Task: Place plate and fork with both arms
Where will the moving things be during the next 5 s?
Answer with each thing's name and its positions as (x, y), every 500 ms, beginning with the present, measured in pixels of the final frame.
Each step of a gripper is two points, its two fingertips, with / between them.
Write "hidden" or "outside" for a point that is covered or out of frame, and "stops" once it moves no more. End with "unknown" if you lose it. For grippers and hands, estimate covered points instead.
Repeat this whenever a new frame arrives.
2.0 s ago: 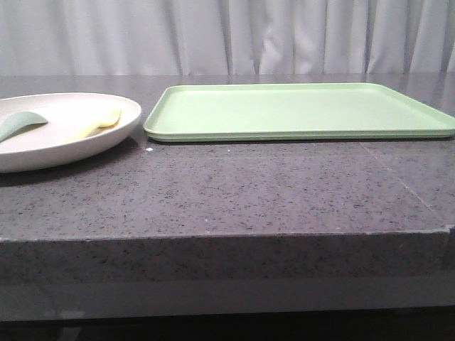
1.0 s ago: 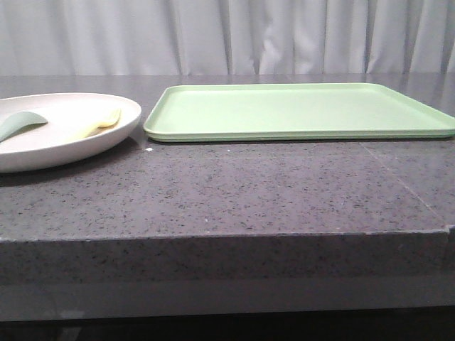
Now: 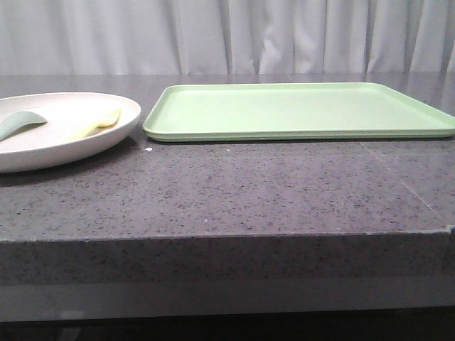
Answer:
pale pink plate: (44, 131) (44, 131) (44, 131) (44, 131) (44, 131) (44, 131) (44, 131) (41, 131) (37, 125) (47, 110) (84, 51)
yellow fork: (93, 126) (93, 126) (93, 126) (93, 126) (93, 126) (93, 126) (93, 126) (90, 126) (84, 124) (90, 119) (136, 48)
grey-green spoon: (13, 126) (13, 126) (13, 126) (13, 126) (13, 126) (13, 126) (13, 126) (10, 125) (7, 117) (14, 100) (53, 48)

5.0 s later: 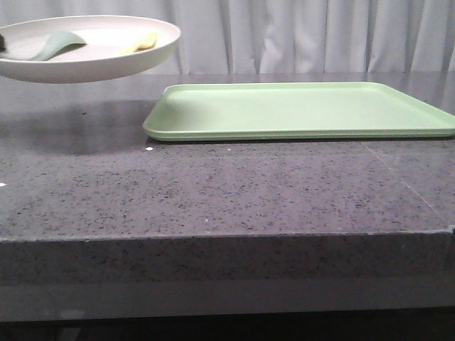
pale pink plate: (85, 48) (240, 52) (281, 81) (287, 92) (289, 100) stops
yellow fork: (138, 45) (286, 48) (317, 80) (323, 94) (325, 103) stops
grey-green spoon: (55, 46) (209, 53) (247, 84) (254, 94) (257, 100) stops
robot's left gripper: outside (163, 64)/(164, 63) (206, 91)/(207, 90) (218, 103)/(221, 101) (212, 103)/(224, 95) (151, 26)/(156, 24) outside outside outside stops
robot's right gripper: outside outside outside outside outside outside outside outside outside (415, 19)/outside (331, 93)/(372, 99)

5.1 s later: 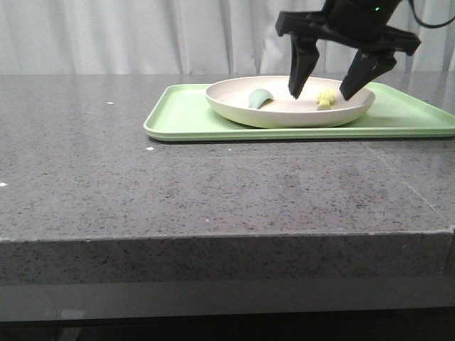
yellow fork: (325, 104) (325, 104) (323, 103) (319, 101) (330, 53) (357, 60) (388, 87) (392, 97) (389, 104) (386, 110) (385, 112)
robot's right gripper: (326, 102)/(367, 108) (326, 120)/(366, 124) (341, 121)/(355, 122) (344, 120)/(351, 121) (345, 87)/(352, 88) (434, 54)/(442, 55) (424, 109)/(432, 109) (420, 125)/(428, 125) (420, 124)/(434, 124) (426, 90)/(450, 91) outside

